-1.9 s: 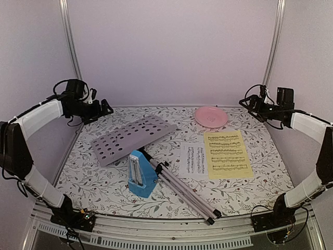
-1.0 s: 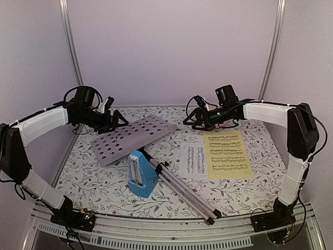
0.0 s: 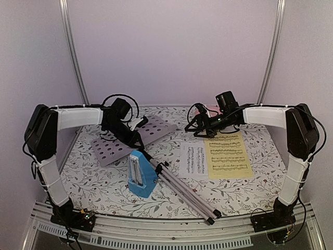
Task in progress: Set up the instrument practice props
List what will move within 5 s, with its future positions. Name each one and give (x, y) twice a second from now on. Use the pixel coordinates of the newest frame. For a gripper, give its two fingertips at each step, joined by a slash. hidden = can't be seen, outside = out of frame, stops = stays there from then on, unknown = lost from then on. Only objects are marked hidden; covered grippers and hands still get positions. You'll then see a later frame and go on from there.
white perforated music stand: (151, 160) (153, 158) (150, 144) (160, 119) (173, 90) (178, 75) (175, 70) (176, 71) (176, 72) (174, 73) (172, 74)
yellow sheet music: (227, 154) (227, 154) (227, 154) (227, 154) (227, 153) (225, 152) (221, 152) stops
white sheet music: (195, 160) (195, 160) (195, 160) (195, 160) (197, 156) (197, 149) (194, 140) stops
robot's left gripper: (141, 146)/(143, 147) (142, 143)/(142, 143) (141, 128)/(141, 128) (153, 103)/(153, 103) (171, 77)/(171, 77) (176, 66)/(176, 66) (173, 62)/(173, 62) (171, 63)/(171, 63) (172, 67)/(172, 67) (170, 67)/(170, 67) (167, 64)/(167, 64)
robot's right gripper: (186, 130)/(195, 135) (186, 131)/(195, 137) (187, 128)/(196, 133) (192, 122)/(199, 126) (203, 119)/(209, 121) (204, 118)/(206, 118) (192, 121)/(193, 120) (184, 118)/(186, 117) (180, 120)/(181, 118) stops

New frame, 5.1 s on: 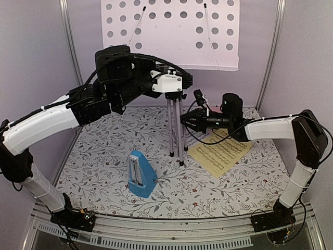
white perforated music stand: (172, 74) (171, 78) (168, 78) (152, 74) (152, 73) (155, 73) stops
robot's left gripper: (167, 64)/(167, 64) (167, 64)/(167, 64) (166, 67)/(166, 67) (150, 65)/(150, 65) (150, 63)/(150, 63) (155, 64)/(155, 64) (156, 63)/(156, 65) (151, 59)/(154, 68) (148, 52)/(154, 70) (140, 54)/(151, 83) (133, 87)/(150, 115)
robot's right gripper: (179, 121)/(181, 118) (175, 124)/(178, 117) (170, 126)/(176, 119) (164, 117)/(169, 110) (163, 116)/(168, 109) (163, 118)/(168, 110) (163, 120)/(169, 112) (166, 122)/(171, 114) (166, 122)/(170, 113) (167, 121)/(172, 112) (173, 122)/(178, 113)

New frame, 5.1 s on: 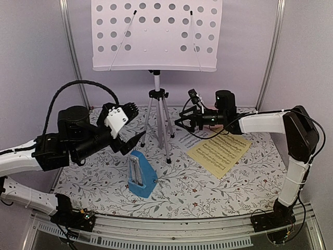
white perforated music stand: (157, 74) (157, 74) (157, 74) (157, 74) (158, 74) (159, 74) (155, 72) (151, 70) (152, 72) (151, 76) (148, 78)
robot's left gripper: (127, 108)/(144, 132) (106, 122)/(121, 130) (120, 125)/(130, 133) (133, 123)/(140, 130) (143, 122)/(148, 129) (146, 125)/(151, 131) (151, 125)/(152, 127) (144, 124)/(146, 126) (138, 127)/(139, 129) (135, 131)/(136, 132) (133, 135)/(134, 137)
robot's right gripper: (176, 123)/(180, 115) (170, 133)/(175, 127) (164, 142)/(171, 136) (161, 146)/(169, 141) (162, 144)/(168, 141) (161, 141)/(167, 137) (161, 142)/(164, 139) (160, 138)/(161, 137) (160, 141)/(161, 140) (163, 150)/(164, 148) (164, 154)/(165, 153)

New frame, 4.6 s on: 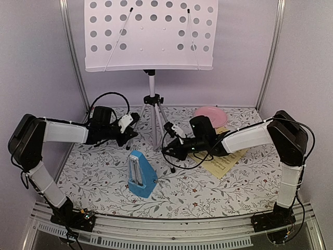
white perforated music stand: (151, 78) (147, 78) (146, 79) (146, 80) (146, 80) (146, 79) (143, 78) (141, 75) (142, 73) stops
yellow sheet music: (220, 152) (220, 152) (219, 152) (219, 152) (219, 152) (219, 151) (215, 150) (213, 150) stops
robot's left gripper: (134, 132)/(135, 134) (133, 135)/(134, 137) (125, 131)/(130, 138) (134, 111)/(142, 121) (143, 111)/(148, 118) (147, 115)/(148, 117) (144, 113)/(145, 115) (139, 111)/(141, 112) (139, 103)/(140, 105) (140, 104)/(141, 106) (134, 101)/(140, 108)
robot's right gripper: (164, 152)/(165, 150) (163, 154)/(164, 153) (161, 155)/(162, 153) (160, 155)/(161, 154) (160, 155)/(161, 154) (160, 154)/(161, 153) (160, 152)/(161, 151) (158, 148)/(159, 147) (155, 142)/(156, 141) stops

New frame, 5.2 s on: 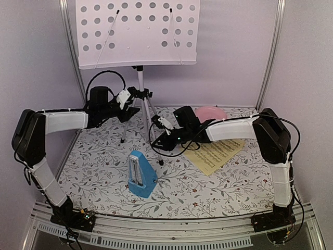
yellow sheet music: (212, 149) (212, 149) (212, 149) (212, 149) (215, 151) (232, 164) (235, 167) stops
white sheet music: (186, 136) (186, 136) (186, 136) (186, 136) (189, 138) (202, 150) (204, 153) stops
robot's left gripper: (132, 102)/(138, 110) (125, 103)/(132, 112) (116, 114)/(124, 122) (114, 112)/(122, 120) (114, 114)/(122, 121) (117, 116)/(125, 124) stops
robot's right gripper: (153, 146)/(155, 143) (156, 145)/(164, 138) (168, 118)/(176, 112) (168, 125)/(177, 121) (175, 133)/(185, 129) (191, 149)/(201, 144) (170, 119)/(178, 113) (164, 124)/(169, 118) (158, 119)/(163, 113) (156, 120)/(159, 114) (155, 118)/(157, 115)

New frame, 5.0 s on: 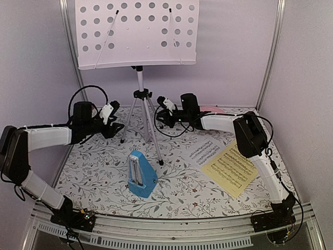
white perforated music stand: (139, 73) (139, 73) (139, 72) (143, 72) (149, 72) (154, 72) (159, 69) (150, 66) (144, 64) stops
robot's left gripper: (116, 119)/(123, 126) (124, 118)/(129, 124) (130, 121)/(131, 123) (130, 121)/(131, 122) (137, 119)/(138, 121) (140, 116)/(141, 118) (144, 111)/(145, 113) (137, 109)/(138, 111) (132, 108)/(133, 109) stops
robot's right gripper: (155, 118)/(157, 115) (155, 117)/(157, 115) (156, 116)/(157, 115) (158, 116)/(159, 115) (169, 119)/(170, 117) (175, 118)/(176, 116) (182, 115)/(183, 113) (189, 105)/(189, 105) (184, 107)/(191, 99) (163, 114)/(170, 111) (150, 128)/(157, 127)

